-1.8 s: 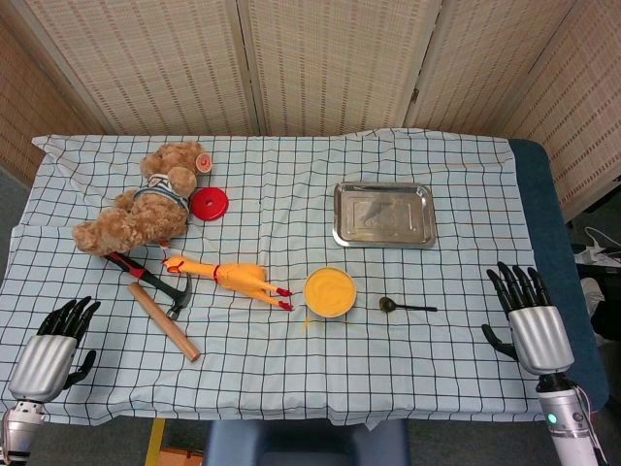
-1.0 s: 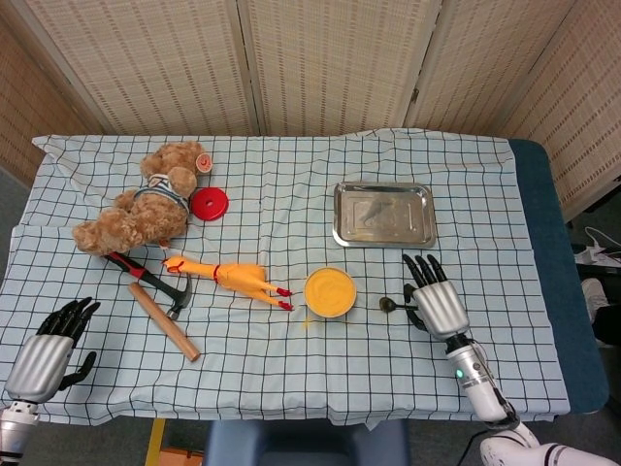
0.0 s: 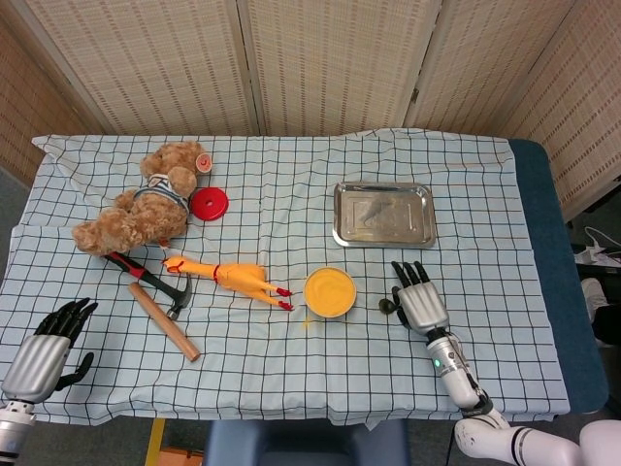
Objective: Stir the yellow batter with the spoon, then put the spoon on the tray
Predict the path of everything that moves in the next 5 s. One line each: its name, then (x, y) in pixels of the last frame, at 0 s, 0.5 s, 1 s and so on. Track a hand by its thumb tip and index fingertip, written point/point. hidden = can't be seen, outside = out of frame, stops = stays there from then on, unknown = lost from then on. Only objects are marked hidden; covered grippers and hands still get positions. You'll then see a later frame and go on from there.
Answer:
black spoon: (406, 308) (407, 309) (391, 292) (357, 288) (350, 288) (351, 288) (351, 288) (351, 288) (351, 290) (351, 295) (347, 294)
right hand: (395, 287)/(393, 262) (396, 288)/(394, 262) (381, 271)/(378, 241) (345, 269)/(340, 242) (350, 267)/(346, 240) (369, 263)/(365, 236) (380, 263)/(376, 234) (377, 268)/(372, 238) (376, 269)/(370, 239) (374, 269)/(369, 238) (371, 265)/(366, 237)

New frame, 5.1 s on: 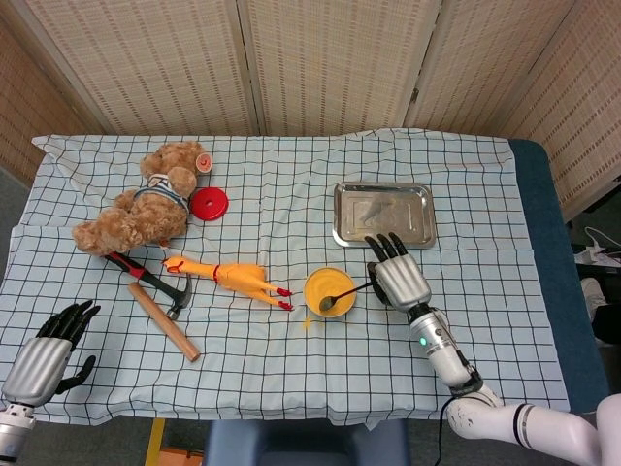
black spoon: (346, 293) (343, 279) (332, 282) (344, 284) (343, 276) (343, 281) (347, 282) (349, 288) (342, 281) (346, 284) (348, 289)
right hand: (371, 264)/(366, 237) (367, 253)/(367, 227) (355, 256)/(355, 230) (366, 259)/(367, 235) (367, 250)/(368, 223) (363, 255)/(363, 231) (370, 254)/(370, 229) (371, 260)/(371, 234) (364, 253)/(364, 228) (368, 256)/(367, 230) (368, 260)/(368, 235)

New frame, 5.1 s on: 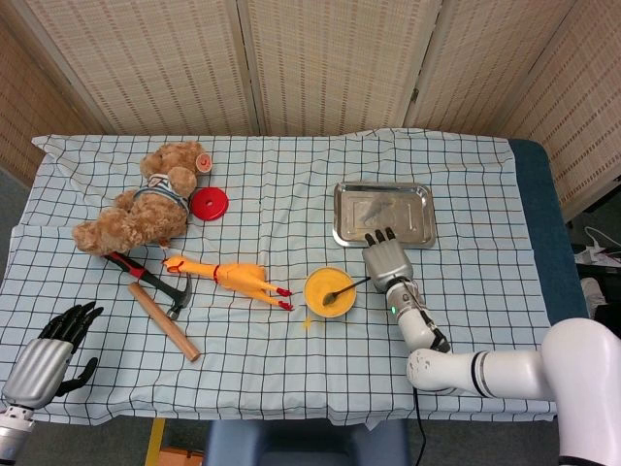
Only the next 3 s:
black spoon: (346, 289) (338, 279) (337, 277) (344, 285) (351, 262) (386, 219) (372, 232)
right hand: (367, 260)/(367, 235) (359, 251)/(358, 225) (357, 252)/(357, 225) (366, 257)/(366, 231) (376, 238)/(380, 212) (415, 205)/(424, 180) (402, 219)/(404, 189)

